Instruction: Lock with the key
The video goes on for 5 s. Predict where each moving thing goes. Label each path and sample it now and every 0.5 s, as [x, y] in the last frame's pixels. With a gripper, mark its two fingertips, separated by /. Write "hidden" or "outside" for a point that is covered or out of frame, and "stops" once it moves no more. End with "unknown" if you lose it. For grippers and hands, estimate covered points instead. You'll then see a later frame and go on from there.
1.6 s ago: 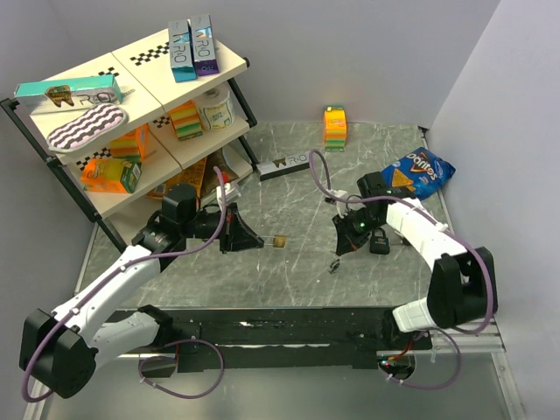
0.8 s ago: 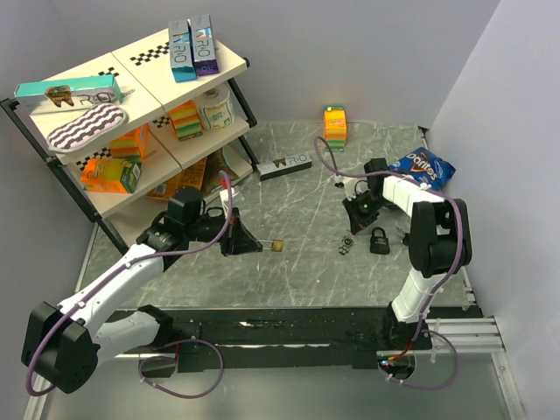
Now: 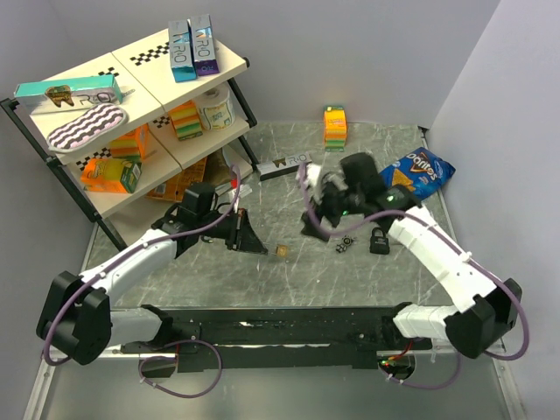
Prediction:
brass padlock: [277, 250] hidden hidden hidden [318, 247] stops
robot's left gripper: [267, 251]/[267, 251] [269, 250]/[269, 250] [268, 248]/[268, 248] [239, 229]/[251, 234] [214, 208]/[236, 215] [213, 209]/[235, 217] [216, 218]/[237, 228] [214, 218]/[226, 243] [212, 215]/[214, 241] [219, 211]/[217, 236] [217, 223]/[215, 247]
robot's right gripper: [302, 232]/[311, 203] [282, 264]/[283, 235] [279, 252]/[280, 242] [305, 238]/[311, 233] [314, 250]/[323, 249] [317, 248]/[325, 247] [307, 245]/[333, 244] [302, 217]/[327, 209] [300, 216]/[319, 200] [300, 220]/[318, 205] [298, 224]/[315, 211]

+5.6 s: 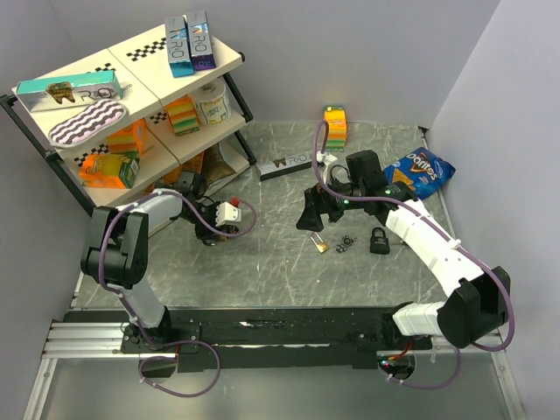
yellow padlock: [219, 236] hidden hidden hidden hidden hidden hidden [283, 227] [289, 223] [288, 235] [287, 239]
small silver keys: hidden hidden hidden [280, 237] hidden hidden hidden [304, 235] [312, 231] [310, 242] [309, 245]
robot's left gripper: [221, 227]/[221, 239] [230, 231]/[228, 245] [238, 230]/[230, 242] [264, 229]/[260, 244] [272, 232]/[268, 247] [274, 229]/[271, 245] [273, 226]/[272, 242] [256, 204]/[262, 233] [262, 231]/[265, 252] [274, 246]/[274, 257] [275, 250]/[275, 252]
robot's right gripper: [297, 225]/[314, 212] [299, 225]/[315, 214] [298, 230]/[313, 222] [291, 225]/[300, 220] [275, 235]/[281, 232] [270, 235]/[274, 237] [270, 235]/[272, 237] [285, 224]/[287, 227] [293, 222]/[293, 219] [290, 237]/[289, 233] [290, 239]/[289, 235]

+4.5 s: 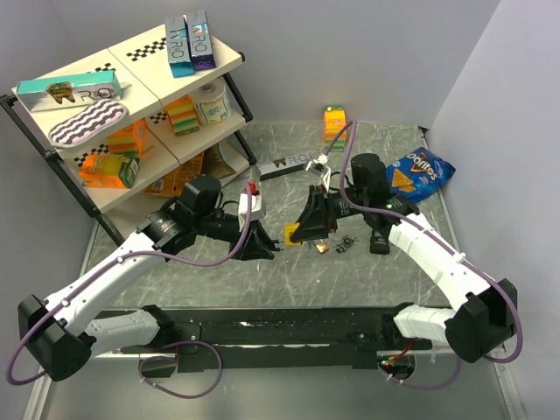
yellow padlock: [288, 236] [287, 239] [287, 246] [287, 250] [288, 253] [290, 251] [289, 258] [285, 261] [276, 256] stops
small silver keys: [310, 243] [309, 245] hidden hidden hidden hidden hidden hidden [294, 258] stops
robot's left gripper: [275, 247]/[274, 256] [274, 250]/[274, 252] [269, 259]/[269, 261] [270, 257]/[270, 258] [273, 254]/[273, 255] [276, 252]/[276, 254] [282, 262]/[282, 263] [282, 267]/[282, 268] [266, 258]/[266, 260] stops
robot's right gripper: [290, 238]/[289, 233] [290, 239]/[289, 236] [299, 236]/[303, 239] [310, 254]/[309, 228] [294, 268]/[292, 246] [290, 261]/[289, 251] [288, 269]/[287, 260] [289, 274]/[288, 266] [299, 250]/[300, 233] [293, 260]/[292, 248] [291, 255]/[291, 254]

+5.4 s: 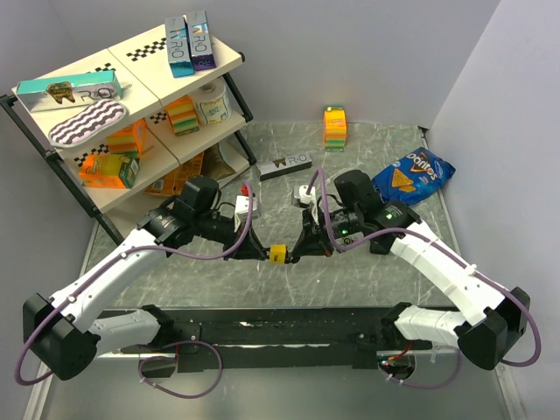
yellow padlock: [275, 254] [268, 258] [257, 244] [256, 244] [254, 250] [253, 256] [265, 265] [271, 268] [276, 272] [278, 274] [279, 276]
small silver keys: [292, 256] [303, 246] [305, 262] [289, 263] [285, 251] [281, 254] stops
robot's left gripper: [266, 255]/[266, 256] [258, 258]/[258, 260] [248, 248]/[248, 249] [248, 248]/[248, 249] [245, 254]/[245, 256] [244, 259]/[244, 261] [261, 271]/[261, 272] [265, 274]/[265, 275] [267, 273]/[267, 274] [269, 273]/[269, 275] [271, 277]/[270, 278]
robot's right gripper: [292, 253]/[292, 253] [308, 242]/[308, 242] [306, 258]/[306, 258] [292, 258]/[292, 258] [287, 245]/[288, 244] [290, 240]/[298, 226] [304, 276]/[300, 241] [299, 284]/[294, 254] [298, 288]/[292, 258] [297, 285]/[292, 266] [295, 284]/[290, 266]

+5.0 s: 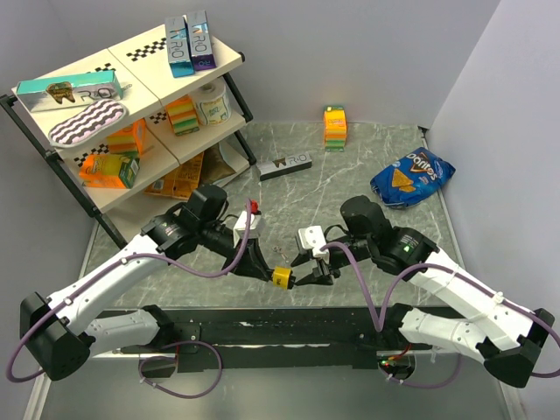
yellow padlock: [279, 276] [280, 281] [281, 287] [280, 290] [276, 282] [272, 276] [274, 268] [276, 261] [283, 229] [283, 201] hidden
robot's left gripper: [271, 276]/[270, 278] [271, 280]/[271, 281] [272, 287]/[271, 288] [274, 292]/[273, 294] [272, 289]/[271, 291] [263, 274]/[262, 275] [265, 268]/[265, 269] [268, 263]/[268, 265] [252, 215]/[266, 228] [260, 202]/[276, 194] [273, 206]/[284, 197]
robot's right gripper: [295, 284]/[290, 266] [294, 287]/[290, 272] [293, 293]/[290, 282] [293, 297]/[291, 290] [293, 297]/[288, 281] [295, 278]/[296, 251] [282, 278]/[284, 252] [277, 271]/[277, 259] [285, 235]/[289, 227] [279, 208]/[285, 203] [267, 210]/[274, 204]

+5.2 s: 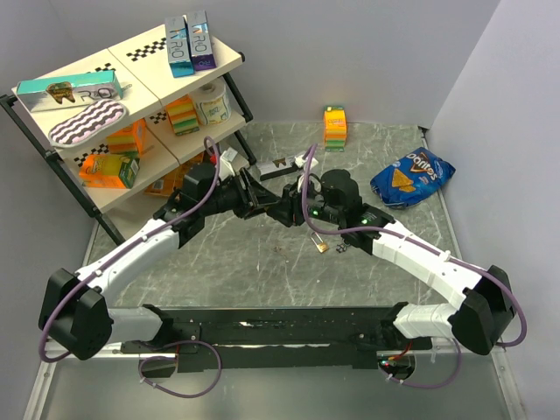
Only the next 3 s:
yellow padlock: hidden hidden [259, 224] [250, 250] [254, 247] stops
robot's left gripper: [274, 206]/[281, 200] [272, 207]/[280, 201] [258, 221]/[270, 220] [248, 250]/[261, 250] [248, 248]/[267, 250] [244, 234]/[271, 238] [211, 172]/[240, 178]
robot's right gripper: [267, 211]/[274, 205] [265, 213]/[276, 204] [277, 229]/[295, 209] [299, 222]/[320, 207] [302, 224]/[324, 210] [311, 219]/[333, 206] [340, 201]/[365, 196]

